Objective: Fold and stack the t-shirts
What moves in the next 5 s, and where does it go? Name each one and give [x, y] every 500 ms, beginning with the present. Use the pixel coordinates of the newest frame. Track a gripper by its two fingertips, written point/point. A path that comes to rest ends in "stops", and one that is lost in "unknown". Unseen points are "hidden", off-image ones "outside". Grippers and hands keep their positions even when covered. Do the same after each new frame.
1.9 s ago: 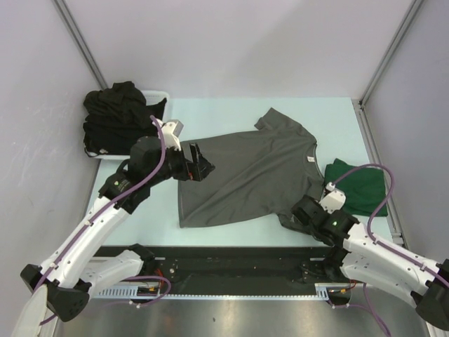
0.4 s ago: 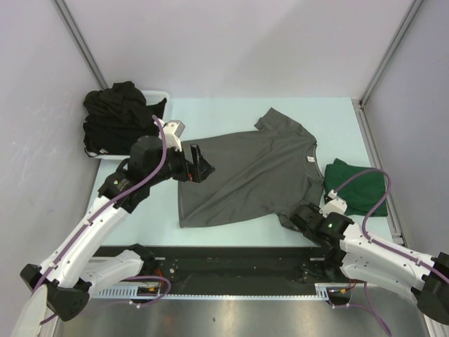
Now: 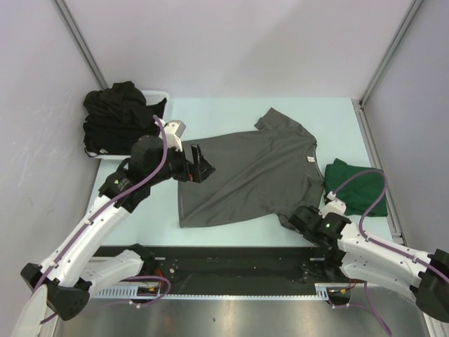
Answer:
robot's left gripper: [194, 165]/[215, 168] [195, 165]/[215, 169] [195, 165]/[215, 169] [195, 165]/[215, 169] [191, 182]/[212, 184] [178, 201]/[201, 202] [173, 214]/[195, 214] [175, 225]/[195, 224] [176, 231]/[195, 229] [179, 227]/[197, 225] [181, 226]/[193, 224]
robot's right gripper: [303, 228]/[318, 238] [304, 230]/[317, 237] [310, 232]/[312, 234] [308, 225]/[308, 225] [308, 209]/[308, 209] [306, 198]/[306, 198] [303, 195]/[303, 195] [305, 191]/[305, 191] [306, 190]/[306, 190] [311, 190]/[311, 190] [312, 190]/[312, 190]

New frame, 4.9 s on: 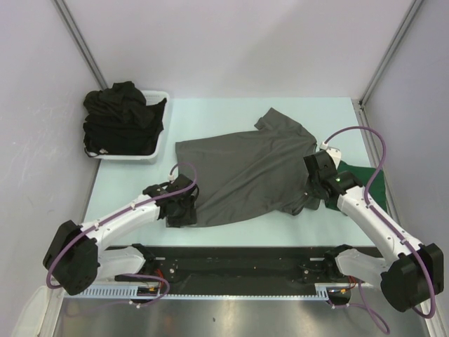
gray t-shirt: [253, 171] [253, 170] [253, 169] [253, 168] [253, 167] [253, 166] [253, 165] [253, 163] stops
robot's left gripper: [181, 226]/[194, 224] [186, 227]/[186, 227] [186, 223]/[186, 223] [185, 218]/[185, 218] [180, 218]/[180, 218] [179, 209]/[179, 209] [179, 206]/[179, 206] [177, 191]/[177, 191] [178, 187]/[178, 187] [177, 185]/[177, 185] [175, 179]/[175, 179]
robot's right gripper: [312, 190]/[312, 190] [313, 190]/[313, 190] [323, 192]/[323, 192] [327, 195]/[327, 195] [330, 191]/[330, 191] [329, 190]/[329, 190] [328, 182]/[328, 182] [324, 167]/[324, 167] [323, 161]/[323, 161] [320, 155]/[320, 155] [319, 152]/[319, 152]

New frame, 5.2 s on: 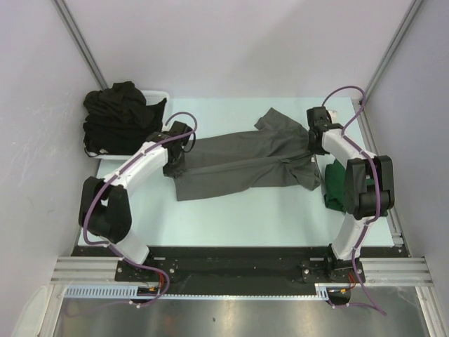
robot's left gripper: [175, 177]/[175, 177] [170, 178]/[178, 178] [163, 178]/[181, 178] stops
robot's right gripper: [320, 153]/[320, 153] [315, 147]/[333, 150] [305, 147]/[326, 150] [269, 138]/[288, 139] [265, 146]/[283, 147] [259, 152]/[276, 152] [261, 154]/[275, 154] [266, 155]/[269, 155] [272, 153]/[272, 153] [287, 143]/[287, 143] [304, 143]/[304, 143]

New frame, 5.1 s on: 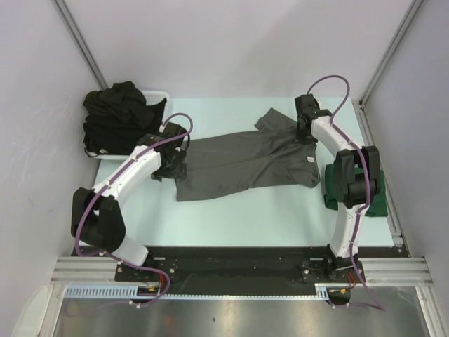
robot's left gripper: [162, 180]/[179, 179] [163, 180]/[180, 180] [164, 180]/[181, 180] [169, 181]/[184, 182] [186, 187]/[199, 187] [199, 188]/[199, 188] [202, 187]/[202, 187] [202, 184]/[202, 184] [197, 190]/[197, 190] [196, 189]/[196, 189] [188, 189]/[188, 189]
robot's right gripper: [305, 143]/[305, 143] [313, 142]/[313, 142] [314, 141]/[315, 141] [309, 140]/[321, 141] [296, 147]/[305, 148] [302, 158]/[302, 158] [299, 166]/[299, 166] [289, 168]/[289, 168] [293, 170]/[293, 170] [294, 178]/[294, 178] [298, 176]/[298, 176]

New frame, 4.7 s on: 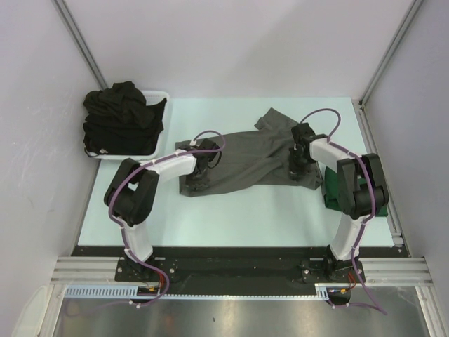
robot's left gripper: [195, 189]/[195, 189] [185, 188]/[185, 188] [184, 188]/[184, 188] [194, 179]/[194, 179] [200, 188]/[200, 188] [200, 191]/[200, 191] [197, 191]/[197, 191] [187, 193]/[187, 193] [186, 193]/[186, 193] [184, 194]/[184, 194] [182, 196]/[182, 196]
robot's right gripper: [294, 178]/[294, 178] [302, 175]/[302, 175] [305, 174]/[305, 174] [295, 162]/[295, 162] [300, 161]/[300, 161] [303, 161]/[303, 161] [306, 162]/[306, 162] [306, 163]/[306, 163] [305, 166]/[305, 166] [304, 173]/[304, 173] [304, 176]/[304, 176]

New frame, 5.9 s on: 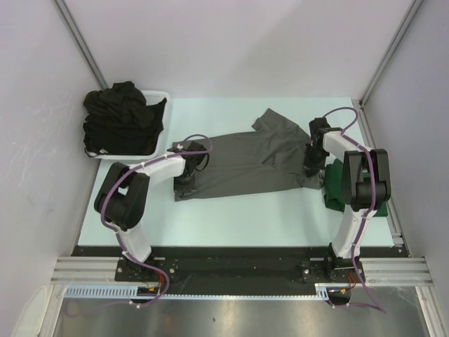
robot's left gripper: [182, 195]/[182, 195] [182, 196]/[182, 196] [181, 195]/[182, 195] [178, 186]/[183, 186] [184, 163]/[190, 163] [193, 143]/[201, 142] [193, 161]/[201, 161] [196, 163]/[203, 163] [200, 162]/[207, 162] [202, 159]/[210, 159] [204, 160]/[212, 160]
robot's right gripper: [309, 175]/[309, 175] [310, 175]/[310, 175] [309, 174]/[312, 174] [307, 158]/[312, 159] [299, 128]/[304, 129] [280, 110]/[286, 111] [268, 107]/[275, 107] [279, 105]/[288, 106] [278, 107]/[285, 109] [275, 109]/[283, 111] [268, 112]/[276, 115]

